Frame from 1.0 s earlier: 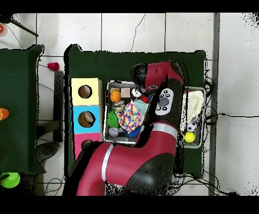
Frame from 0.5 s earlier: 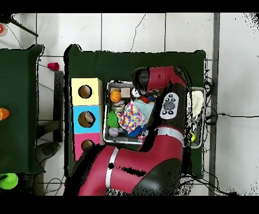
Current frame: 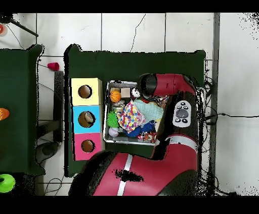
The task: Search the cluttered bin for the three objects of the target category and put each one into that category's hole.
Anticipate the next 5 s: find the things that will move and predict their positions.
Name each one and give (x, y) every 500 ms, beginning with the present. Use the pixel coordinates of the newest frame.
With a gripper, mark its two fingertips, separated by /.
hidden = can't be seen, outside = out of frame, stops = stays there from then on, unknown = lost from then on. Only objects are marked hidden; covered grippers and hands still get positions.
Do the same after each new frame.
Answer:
green plastic bowl: (6, 183) (2, 187) (1, 190) (0, 192) (0, 192) hidden hidden hidden (0, 190) (0, 188) (0, 183)
gripper: (162, 92)/(163, 94) (160, 90)/(164, 96) (157, 94)/(161, 100) (156, 103)/(161, 108) (158, 103)/(164, 108) (160, 102)/(166, 107) (161, 102)/(167, 107) stops

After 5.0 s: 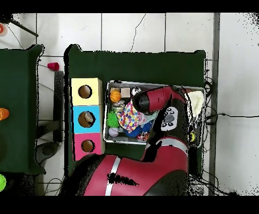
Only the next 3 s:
small silver and blue packet: hidden hidden hidden hidden (141, 90) (133, 91) (125, 92)
gripper: (162, 101)/(167, 105) (164, 102)/(166, 104) (163, 102)/(166, 104) (155, 101)/(157, 102) (145, 99)/(146, 100) (133, 101)/(134, 102) (113, 103)/(114, 104)

